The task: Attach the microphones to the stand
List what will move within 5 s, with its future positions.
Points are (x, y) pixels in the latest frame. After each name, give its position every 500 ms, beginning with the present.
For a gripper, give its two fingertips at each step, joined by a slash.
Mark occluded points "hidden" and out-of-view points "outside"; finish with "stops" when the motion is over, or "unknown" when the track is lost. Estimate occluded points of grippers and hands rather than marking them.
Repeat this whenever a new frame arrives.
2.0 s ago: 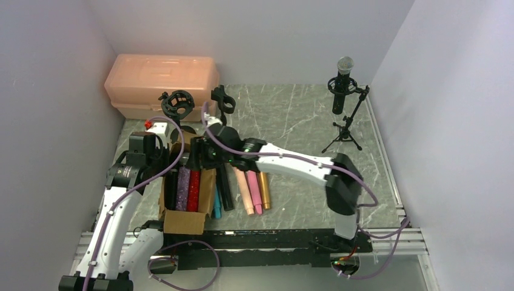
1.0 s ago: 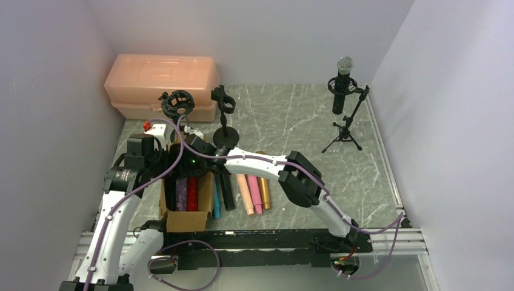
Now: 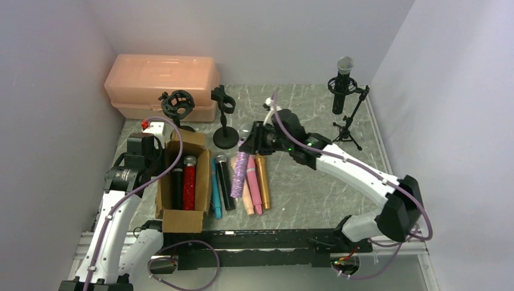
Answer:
purple glitter microphone: (240, 164) (260, 173) (276, 180) (271, 177) stops
all-black microphone: (177, 184) (177, 184) (177, 184) (177, 184) (177, 184) (177, 184) (179, 184) (181, 183) (195, 166) (273, 162) (284, 181)
robot's right gripper: (242, 148)/(249, 148) (278, 157)/(286, 158) (274, 167)/(282, 168) (263, 161)/(275, 162) (200, 156)/(212, 153) (180, 181)/(192, 177) (171, 179)/(183, 177) (171, 180)/(179, 178) (183, 153)/(190, 151) (274, 155)/(282, 156) (280, 172)/(288, 172)

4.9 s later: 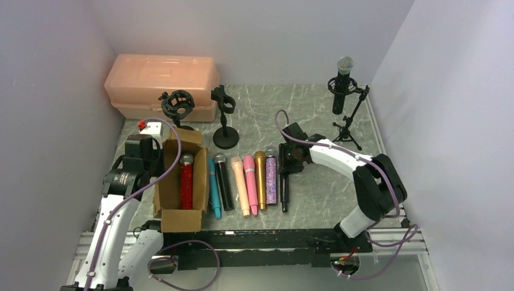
red glitter microphone: (186, 182) (186, 182) (186, 182) (186, 181) (184, 182) (200, 183) (253, 181) (293, 181) stops
peach microphone: (241, 187) (235, 187) stops
pink microphone: (251, 185) (246, 186) (241, 187) stops
open cardboard box: (181, 180) (181, 180) (181, 180) (182, 180) (183, 180) (182, 181) (181, 180) (180, 180) (180, 179) (183, 175) (192, 182)
robot's left gripper: (160, 163)/(160, 163) (160, 163)/(160, 163) (160, 164)/(160, 164) (160, 164)/(160, 164) (161, 165)/(161, 165) (158, 163)/(158, 163) (155, 163)/(155, 163) (157, 163)/(157, 163) (159, 163)/(159, 163) (160, 155)/(160, 155) (175, 157)/(175, 157)
robot's right gripper: (281, 172)/(288, 172) (274, 162)/(287, 162) (201, 164)/(215, 160) (181, 181)/(194, 176) (176, 181)/(188, 177) (175, 167)/(183, 165) (233, 143)/(241, 142) (291, 170)/(300, 171) (288, 174)/(299, 175) (272, 148)/(290, 149) (228, 153)/(247, 145)

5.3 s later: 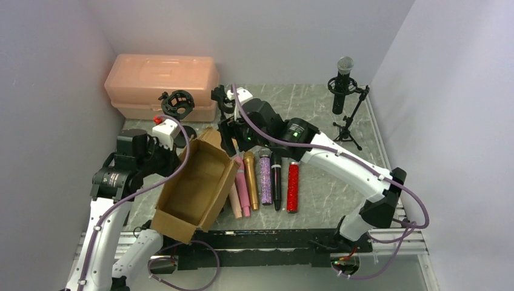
open cardboard box: (197, 186) (198, 190) (206, 179) (254, 150) (274, 125) (275, 105) (275, 96) stops
robot's left gripper: (181, 161)/(181, 161) (185, 163)/(185, 163) (175, 152)/(196, 165) (172, 138)/(194, 150) (165, 136)/(189, 148) (164, 141)/(187, 155) (160, 149)/(182, 163) (147, 142)/(172, 150) (145, 132)/(162, 135) (145, 133)/(166, 137) (145, 133)/(167, 137)
robot's right gripper: (222, 146)/(241, 135) (216, 162)/(229, 151) (244, 155)/(245, 154) (302, 138)/(303, 138) (314, 122)/(315, 122) (313, 93)/(314, 93) (294, 95)/(309, 97) (264, 95)/(285, 97) (209, 163)/(227, 155) (194, 186)/(208, 176) (184, 194)/(196, 185)

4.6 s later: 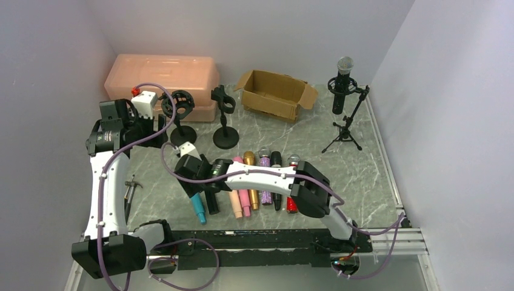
blue microphone: (194, 193) (194, 194) (200, 172) (209, 139) (208, 123) (199, 123) (198, 121) (207, 119) (226, 112) (255, 114) (263, 120)
robot's left gripper: (146, 134)/(167, 138) (144, 134)/(166, 138) (136, 122)/(163, 125) (145, 119)/(170, 126) (189, 140)/(201, 151) (197, 143)/(202, 149) (195, 142)/(199, 146) (199, 144)/(202, 148) (173, 126)/(190, 136) (152, 110)/(168, 117) (156, 109)/(172, 117)
robot's right gripper: (189, 189)/(204, 179) (187, 196)/(198, 187) (189, 190)/(195, 186) (198, 146)/(206, 143) (202, 118)/(211, 117) (192, 122)/(201, 120) (191, 120)/(205, 117) (185, 115)/(195, 112) (213, 103)/(223, 100) (244, 103)/(255, 101) (250, 108)/(261, 105)

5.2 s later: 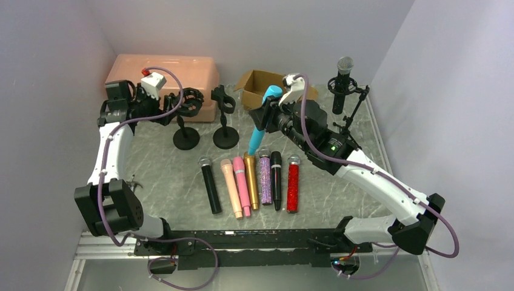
blue microphone: (264, 121) (265, 122) (264, 124) (264, 125) (264, 125) (264, 124) (264, 123) (262, 119) (239, 95) (199, 94) (195, 96)
black round-base stand with shock mount: (186, 119) (189, 120) (189, 120) (189, 120) (189, 120) (189, 119) (189, 122) (189, 134) (189, 140) stops
robot's left gripper: (161, 105)/(177, 113) (171, 110)/(183, 116) (169, 114)/(180, 119) (160, 113)/(181, 122) (166, 119)/(184, 128) (174, 112)/(188, 118) (181, 116)/(181, 116) (180, 127)/(180, 127) (183, 135)/(183, 136) stops
robot's right gripper: (251, 110)/(261, 108) (252, 112)/(262, 110) (252, 115)/(263, 113) (252, 115)/(263, 113) (253, 115)/(263, 113) (252, 115)/(262, 113) (254, 114)/(264, 112) (253, 113)/(264, 111) (224, 82)/(235, 79) (181, 89)/(192, 83) (181, 91)/(191, 85)

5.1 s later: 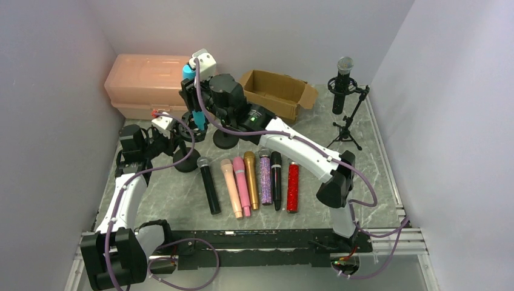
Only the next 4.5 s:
blue microphone: (194, 96) (194, 99) (201, 100) (201, 98) (203, 96) (201, 98) (195, 107) (196, 107) (199, 99) (200, 96)
robot's right gripper: (181, 92)/(191, 86) (181, 95)/(191, 89) (186, 93)/(196, 88) (186, 92)/(197, 87) (191, 86)/(203, 83) (189, 89)/(200, 87) (185, 100)/(196, 96) (174, 109)/(195, 99) (189, 112)/(214, 99) (207, 103)/(231, 93)

